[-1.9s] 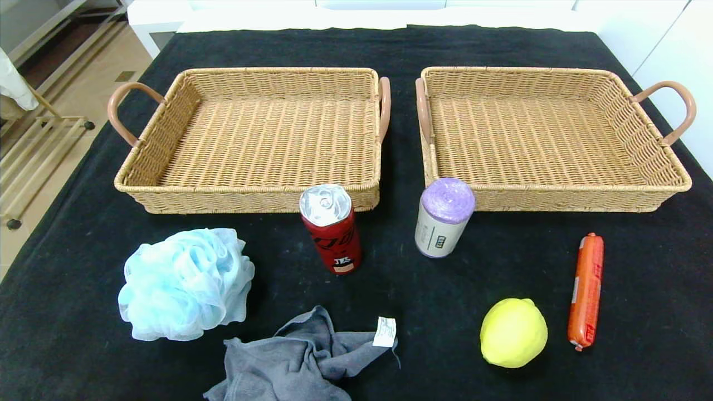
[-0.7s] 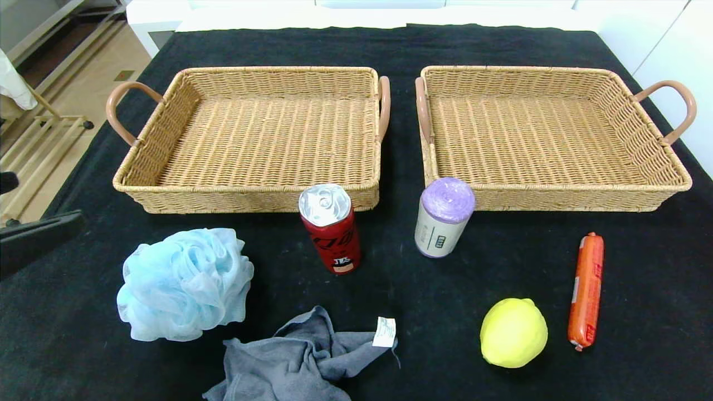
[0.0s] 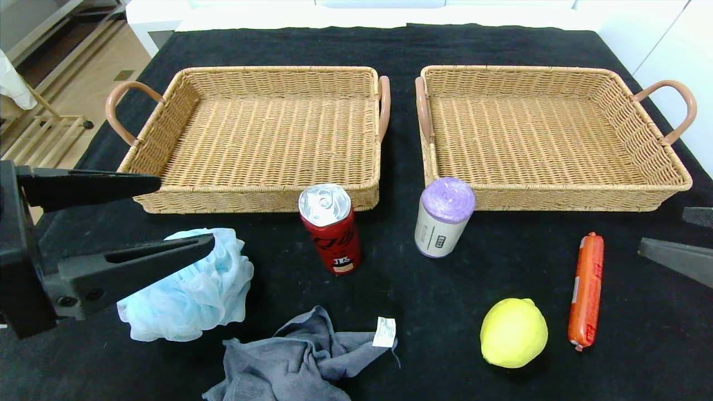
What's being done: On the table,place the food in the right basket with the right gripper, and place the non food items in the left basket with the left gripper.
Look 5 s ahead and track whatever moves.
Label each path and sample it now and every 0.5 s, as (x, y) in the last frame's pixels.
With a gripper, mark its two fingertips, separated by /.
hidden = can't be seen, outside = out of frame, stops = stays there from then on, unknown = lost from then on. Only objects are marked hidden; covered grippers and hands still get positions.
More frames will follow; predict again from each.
yellow lemon: (514, 333) (514, 333) (514, 333) (514, 333) (514, 333) (514, 333) (514, 333) (514, 333) (514, 333) (517, 333) (538, 308)
left gripper: (214, 242)/(162, 183) (244, 261)/(191, 195) (245, 262)/(190, 197) stops
right gripper: (639, 246)/(683, 214) (606, 257)/(649, 221) (589, 266)/(642, 235) (554, 291)/(618, 266) (518, 313)/(590, 291) (492, 321)/(567, 301) (469, 329)/(548, 310) (471, 332)/(548, 314) (473, 334)/(547, 318) (475, 334)/(545, 318) (495, 310)/(566, 292)

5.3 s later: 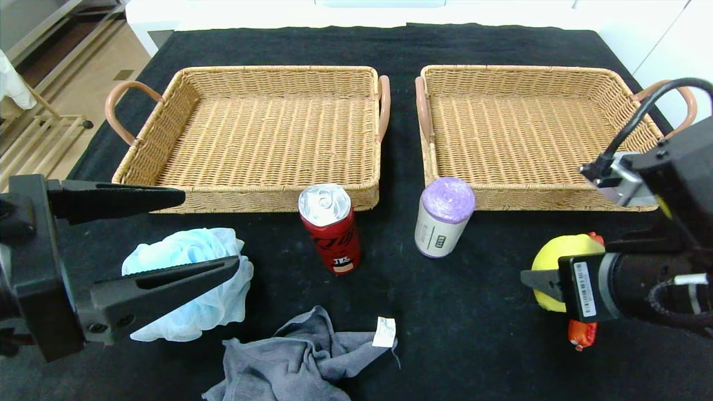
yellow lemon: (568, 273) (595, 192) (608, 117) (571, 96) (546, 107) (537, 115) (518, 124) stops
right gripper: (520, 276)/(596, 256) (549, 195)/(616, 178) (565, 120)/(622, 107) (537, 98)/(586, 86) (519, 107)/(563, 97) (514, 113)/(556, 104) (511, 113)/(558, 102) (522, 118)/(570, 106) (535, 125)/(584, 111) (548, 134)/(598, 118) (562, 172)/(614, 157)

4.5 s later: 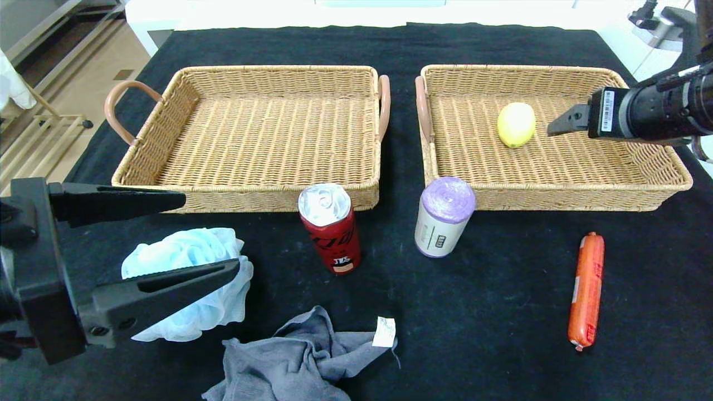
orange wrapped sausage: (586, 291) (586, 291) (586, 291) (586, 291) (586, 291) (586, 291) (586, 291) (585, 290) (584, 289) (583, 289) (600, 230)
right gripper: (547, 131)/(597, 116) (561, 169)/(613, 154) (576, 207)/(629, 193) (564, 239)/(620, 228) (553, 255)/(612, 247) (546, 264)/(607, 258) (549, 270)/(602, 265) (555, 273)/(599, 267) (559, 272)/(596, 266) (563, 272)/(594, 265) (581, 216)/(611, 210)

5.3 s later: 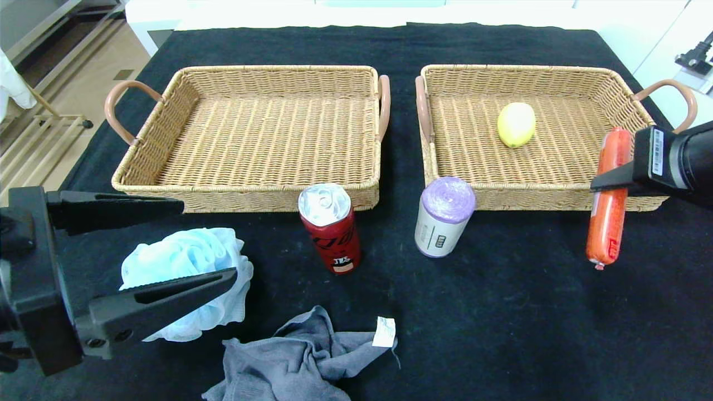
orange wrapped sausage: (609, 197) (616, 132) (608, 101) (602, 103) (594, 112) (588, 135) (598, 143) stops
right gripper: (590, 185)/(621, 179) (600, 124)/(627, 119) (593, 97)/(617, 95) (589, 100)/(612, 99) (582, 102)/(612, 100) (574, 101)/(619, 94) (580, 107)/(628, 97) (603, 139)/(650, 125) (620, 191)/(661, 167) (623, 221)/(663, 192) (623, 237)/(661, 204)

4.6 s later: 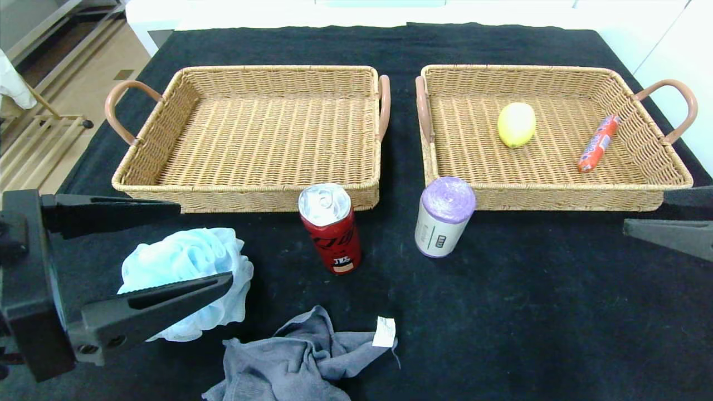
light blue bath pouf: (185, 284) (185, 284) (185, 284) (185, 284) (185, 284) (187, 286) (188, 289) (188, 290) (191, 293) (191, 292) (191, 267)
left gripper: (233, 280)/(180, 209) (233, 289)/(179, 221) (233, 299)/(178, 233) (209, 292)/(140, 239) (214, 284)/(147, 244) (228, 289)/(166, 252) (240, 294)/(182, 259) (241, 294)/(189, 262) (227, 291)/(203, 274) (221, 290)/(201, 275) (217, 266)/(200, 253)
right gripper: (623, 226)/(663, 196) (623, 240)/(660, 206) (623, 254)/(657, 216) (620, 264)/(655, 223) (618, 268)/(652, 226) (618, 271)/(651, 228) stops

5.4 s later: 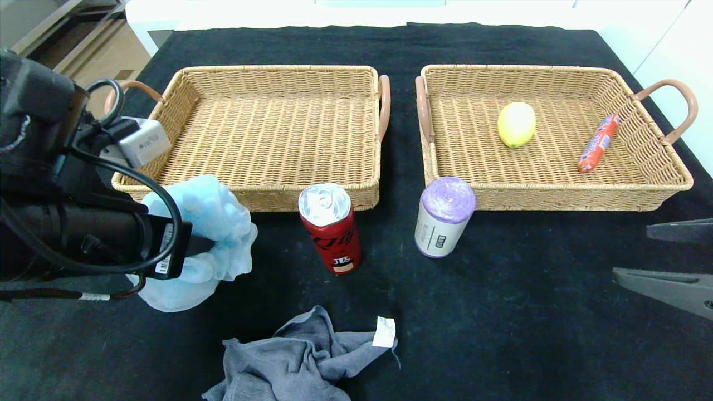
light blue bath pouf: (192, 242) (199, 189) (206, 136) (214, 87) (224, 91) (232, 97) (239, 108) (246, 119) stops
left gripper: (215, 243)/(200, 232) (222, 189)/(208, 179) (229, 136)/(215, 126) (236, 86)/(223, 77) (244, 92)/(232, 82) (251, 97)/(240, 87) (257, 101)/(242, 89) (259, 102)/(228, 82) (252, 107)/(216, 86) (246, 122)/(203, 99) (244, 169)/(192, 138)

